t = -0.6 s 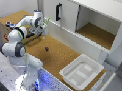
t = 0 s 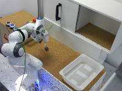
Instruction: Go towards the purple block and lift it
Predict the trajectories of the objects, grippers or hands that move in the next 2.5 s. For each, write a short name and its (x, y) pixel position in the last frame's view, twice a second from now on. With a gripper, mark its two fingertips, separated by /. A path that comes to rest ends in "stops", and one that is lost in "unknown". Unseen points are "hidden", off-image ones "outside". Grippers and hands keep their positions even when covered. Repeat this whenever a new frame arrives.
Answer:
purple block: (47, 49) (47, 49) (47, 49) (47, 49) (47, 48) (46, 37)
gripper: (45, 42)/(41, 39) (48, 48)/(43, 45) (49, 49)/(44, 46) (49, 48)/(45, 46) (48, 47)/(46, 46) (48, 35)/(47, 35)

